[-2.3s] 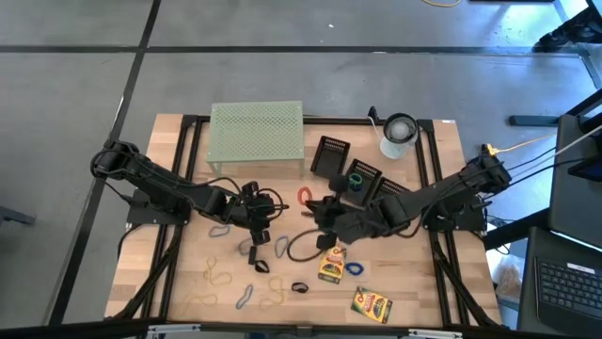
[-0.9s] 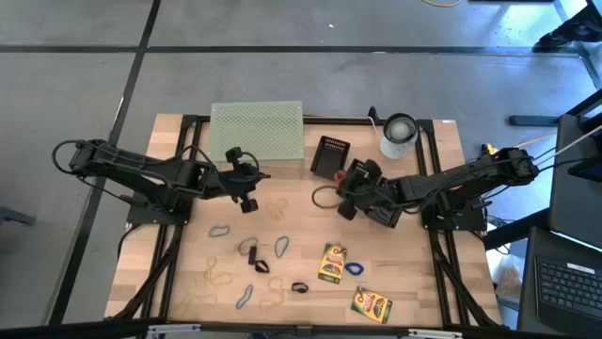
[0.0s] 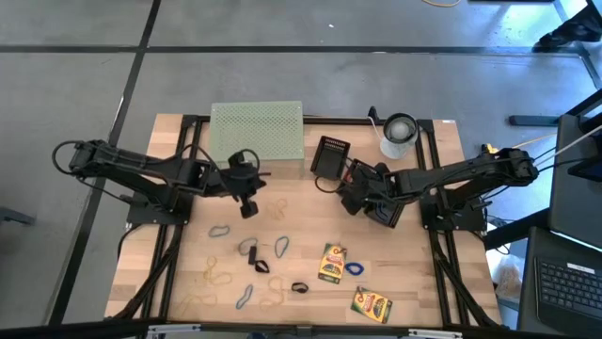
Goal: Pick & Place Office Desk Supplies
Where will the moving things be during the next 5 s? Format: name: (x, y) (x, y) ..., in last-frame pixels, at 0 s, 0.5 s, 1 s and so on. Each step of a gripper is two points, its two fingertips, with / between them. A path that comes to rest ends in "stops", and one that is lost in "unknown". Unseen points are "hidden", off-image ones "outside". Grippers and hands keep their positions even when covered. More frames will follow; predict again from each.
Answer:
blue coiled cord: (354, 268) (354, 268) (354, 268) (354, 268) (354, 268) (345, 252) (333, 210) (312, 190) (327, 185) hidden hidden
robot's right gripper: (351, 186)/(352, 185) (348, 191)/(354, 185) (349, 237)/(352, 230) (354, 266)/(354, 258) (354, 265)/(354, 257) (357, 261)/(356, 259) (334, 207)/(335, 206) (313, 188)/(313, 186) (335, 180)/(335, 179) (355, 183)/(356, 182) (356, 190)/(358, 186)

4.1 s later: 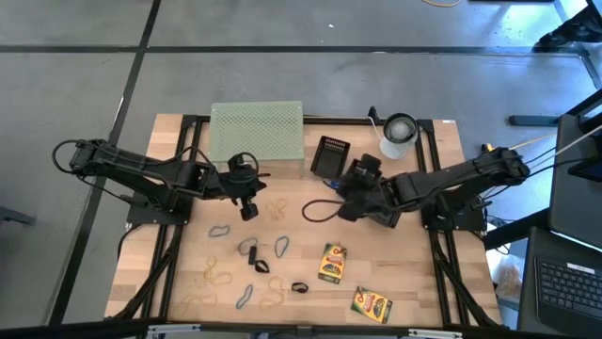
blue coiled cord: (332, 184) hidden hidden hidden hidden hidden hidden (357, 186) stops
robot's left gripper: (266, 185)/(266, 186) (265, 187)/(266, 188) (265, 188)/(266, 188) (266, 188)/(266, 189) (271, 187)/(271, 188) (271, 187)/(271, 188) (271, 187)/(271, 188) (271, 187)/(271, 188) (297, 196)/(297, 197) (331, 193)/(331, 193) (349, 191)/(349, 191)
robot's right gripper: (342, 180)/(342, 179) (356, 186)/(357, 185) (355, 191)/(359, 185) (348, 193)/(357, 181) (356, 183)/(364, 171) (359, 186)/(369, 171) (362, 180)/(372, 164) (366, 181)/(365, 164) (362, 180)/(361, 163) (358, 181)/(357, 164) (352, 183)/(352, 165)

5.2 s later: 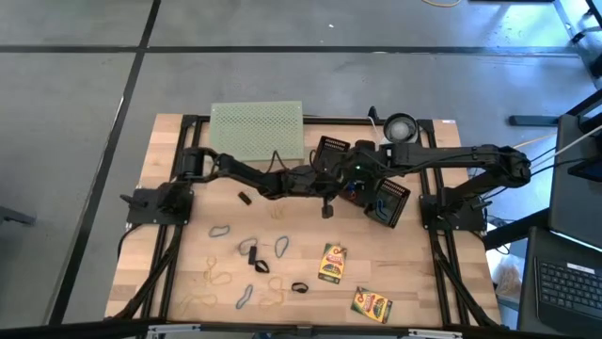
robot's left gripper: (351, 189)/(351, 189) (350, 181)/(350, 182) (341, 192)/(341, 192) (306, 196)/(306, 196) (293, 185)/(293, 185) (294, 185)/(294, 185) (294, 188)/(294, 188) (294, 189)/(295, 189) (295, 196)/(295, 196) (297, 201)/(297, 201) (297, 201)/(297, 201)
robot's right gripper: (352, 184)/(352, 166) (355, 180)/(357, 162) (358, 215)/(352, 198) (371, 251)/(362, 234) (377, 271)/(379, 255) (383, 291)/(394, 279) (380, 313)/(397, 310) (379, 320)/(396, 318) (380, 319)/(397, 317) (375, 313)/(387, 311) (374, 306)/(381, 305)

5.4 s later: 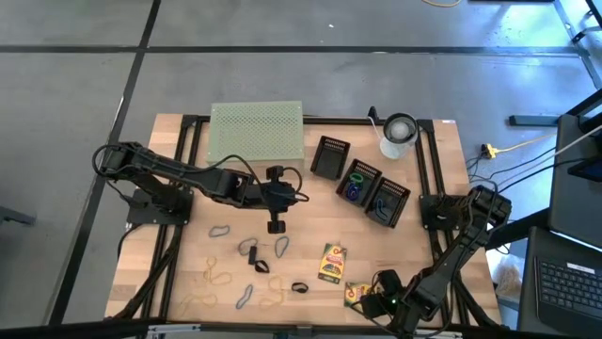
yellow crayon box: (363, 296) (362, 296) (360, 284) (353, 264) (344, 246) (334, 230) (328, 223) (327, 221) stops
robot's left gripper: (297, 201)/(297, 201) (297, 201)/(297, 201) (297, 201)/(297, 201) (301, 215)/(299, 223) (320, 225)/(317, 239) (329, 211)/(328, 227) (329, 209)/(329, 224) (326, 209)/(327, 221) (326, 212)/(326, 217) stops
robot's right gripper: (374, 303)/(377, 303) (375, 304)/(375, 304) (374, 291)/(374, 291) (369, 269)/(369, 269) (357, 239)/(357, 239) (347, 223)/(347, 223) (343, 217)/(343, 217) (342, 216)/(342, 216) (342, 216)/(342, 216) (342, 216)/(342, 216) (340, 221)/(342, 218)

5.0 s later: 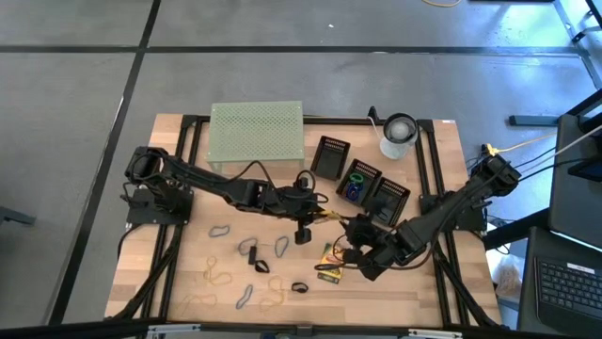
yellow crayon box: (325, 217) (325, 196) (325, 177) (325, 159) (327, 156) (327, 156) (328, 160) stops
robot's left gripper: (326, 212)/(326, 214) (326, 208)/(327, 210) (329, 164)/(330, 166) (328, 154)/(329, 155) (327, 154)/(328, 156) (327, 153)/(328, 155) (325, 152)/(328, 157) (326, 152)/(329, 160) (301, 190)/(302, 199) (293, 223)/(292, 231) (296, 233)/(295, 241)
robot's right gripper: (340, 221)/(342, 218) (337, 232)/(342, 216) (343, 233)/(347, 218) (344, 232)/(348, 217) (343, 232)/(347, 217) (343, 232)/(347, 217) (343, 232)/(347, 217) (343, 233)/(348, 218) (343, 249)/(348, 235) (357, 258)/(364, 247) (348, 274)/(354, 264)

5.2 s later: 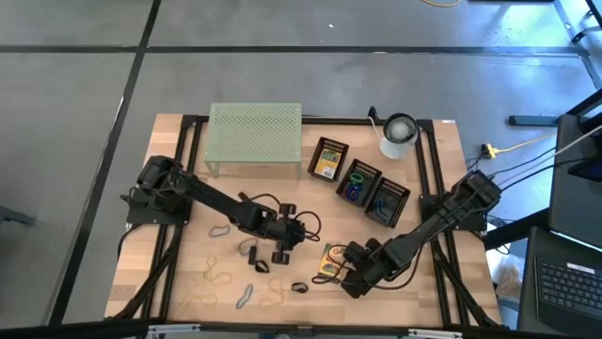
yellow crayon box: (332, 264) (327, 258) (324, 250) stops
robot's left gripper: (298, 234)/(297, 242) (307, 235)/(305, 248) (305, 232)/(306, 243) (308, 236)/(308, 246) (305, 239)/(305, 250) (304, 239)/(304, 251) (304, 244)/(305, 254) (304, 245)/(304, 256) (309, 240)/(308, 251) stops
robot's right gripper: (347, 274)/(353, 265) (338, 256)/(344, 247) (338, 250)/(344, 241) (343, 251)/(350, 242) (342, 255)/(349, 246) (339, 260)/(345, 251) (328, 255)/(335, 247) (325, 252)/(332, 244) (334, 252)/(341, 244) (328, 256)/(335, 249) (326, 249)/(333, 244)

